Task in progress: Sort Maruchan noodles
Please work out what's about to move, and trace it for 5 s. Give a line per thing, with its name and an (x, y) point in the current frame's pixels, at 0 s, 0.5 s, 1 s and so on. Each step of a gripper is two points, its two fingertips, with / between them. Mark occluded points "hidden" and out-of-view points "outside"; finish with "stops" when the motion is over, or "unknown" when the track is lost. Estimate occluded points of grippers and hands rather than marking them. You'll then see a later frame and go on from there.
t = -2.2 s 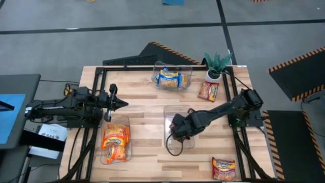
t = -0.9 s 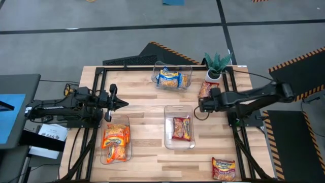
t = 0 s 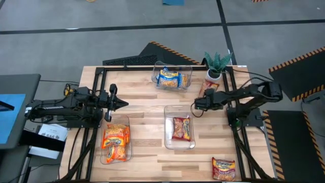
dark red noodle packet: (209, 89) (196, 104) (184, 119) (176, 129) stops
dark red noodle packet: (224, 169) (224, 169) (224, 169) (224, 169) (224, 169) (224, 169) (224, 170) (216, 160) (202, 144) (187, 127) (180, 127)
robot's right gripper: (209, 99)/(210, 99) (202, 96)/(202, 96) (182, 124)/(182, 123) (187, 132)/(190, 128) (219, 152)/(224, 150) (219, 164)/(224, 162) (215, 166)/(220, 163) (216, 166)/(220, 163) (213, 161)/(213, 161) (190, 138)/(190, 138) (180, 123)/(180, 123)

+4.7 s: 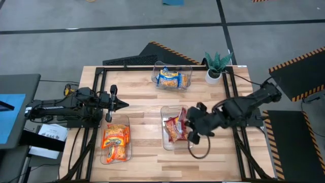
dark red noodle packet: (182, 120) (178, 130) (174, 136) stops
robot's left gripper: (129, 105)/(129, 105) (129, 105)/(129, 105) (129, 104)/(129, 104) (129, 102)/(129, 102) (129, 103)/(129, 103) (129, 103)/(129, 103) (123, 104)/(123, 104) (126, 108)/(126, 108) (126, 109)/(126, 109) stops
robot's right gripper: (185, 125)/(185, 125) (179, 126)/(180, 125) (183, 124)/(185, 119) (186, 123)/(187, 118) (198, 109)/(198, 108) (200, 105)/(200, 105) (195, 104)/(195, 104) (195, 104)/(195, 104) (195, 104)/(195, 104) (199, 103)/(199, 103) (198, 101)/(198, 101)

